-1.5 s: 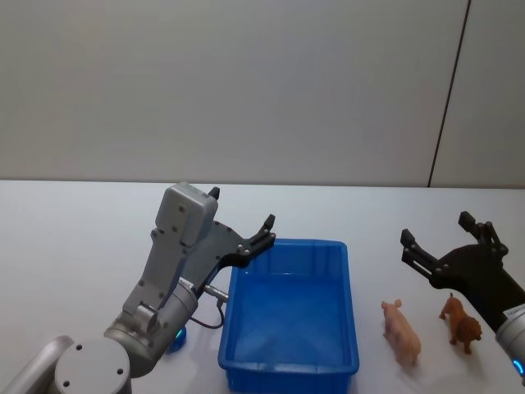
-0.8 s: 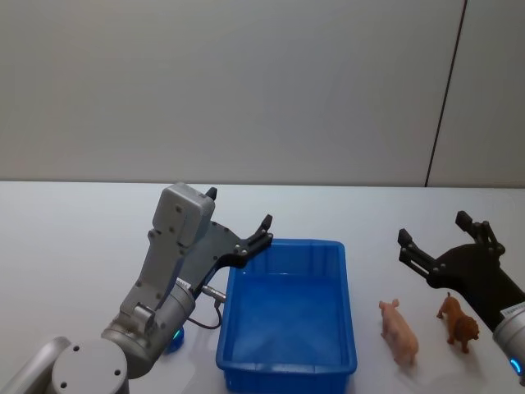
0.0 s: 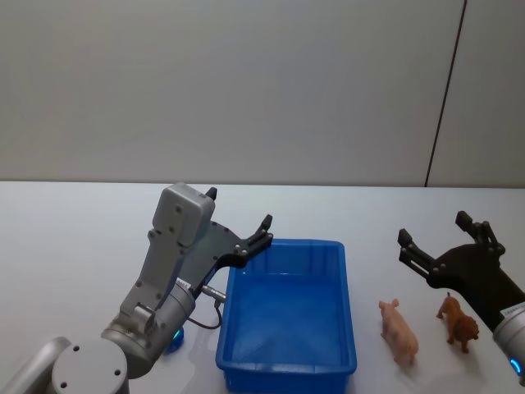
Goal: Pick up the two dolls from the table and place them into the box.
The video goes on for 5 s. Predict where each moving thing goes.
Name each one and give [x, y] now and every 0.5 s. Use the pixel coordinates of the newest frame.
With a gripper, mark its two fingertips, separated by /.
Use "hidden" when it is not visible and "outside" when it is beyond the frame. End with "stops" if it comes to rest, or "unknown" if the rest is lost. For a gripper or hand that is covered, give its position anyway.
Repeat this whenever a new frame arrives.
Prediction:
brown toy lion: [459, 323] [459, 323] [459, 323] [459, 323] [459, 323] [459, 323] [460, 316] [455, 282] [410, 263] [341, 269] [265, 312]
robot's right gripper: [401, 238]/[455, 220] [410, 255]/[465, 241] [417, 286]/[471, 272] [417, 306]/[470, 292] [428, 318]/[480, 304] [441, 328]/[475, 319] [448, 326]/[471, 320] [441, 294]/[464, 286] [393, 279]/[415, 269] [330, 286]/[350, 273] [300, 291]/[338, 267]

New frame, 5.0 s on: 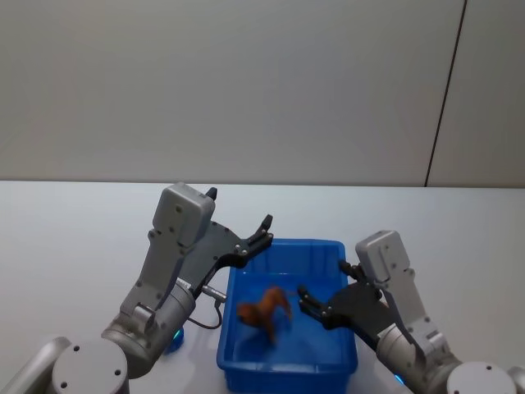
pink toy pig: hidden hidden [399, 332] [399, 332] [399, 332] [399, 331] [395, 297] [359, 258] [301, 295] [300, 311] [300, 314]
robot's right gripper: [300, 291]/[338, 267] [318, 291]/[365, 267] [355, 304]/[404, 283] [377, 329]/[427, 311] [383, 345]/[426, 330] [388, 341]/[408, 333] [384, 307]/[404, 301] [347, 270]/[367, 262] [310, 272]/[341, 257] [318, 267]/[366, 247] [373, 267]/[427, 252]

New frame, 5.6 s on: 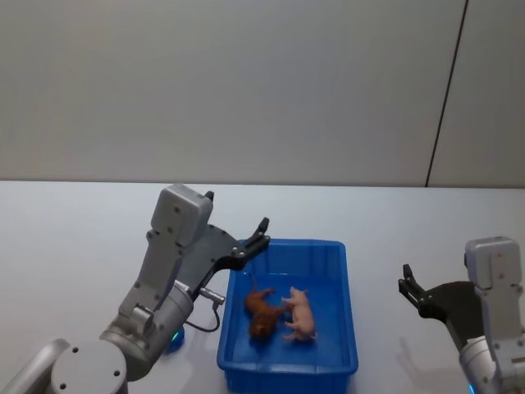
small blue toy: [168, 335] [168, 335] [168, 335] [168, 335] [168, 335] [169, 332] [169, 329] [174, 319] [194, 283] [224, 265] [272, 305]
robot's left gripper: [207, 195]/[259, 219] [176, 219]/[229, 238] [147, 259]/[199, 273] [135, 298]/[185, 310] [138, 320]/[185, 332] [146, 325]/[184, 335] [151, 330]/[174, 336] [154, 310]/[172, 316] [177, 270]/[191, 277] [216, 250]/[228, 259] [249, 240]/[279, 267]
robot's right gripper: [404, 272]/[461, 260] [411, 273]/[468, 262] stops

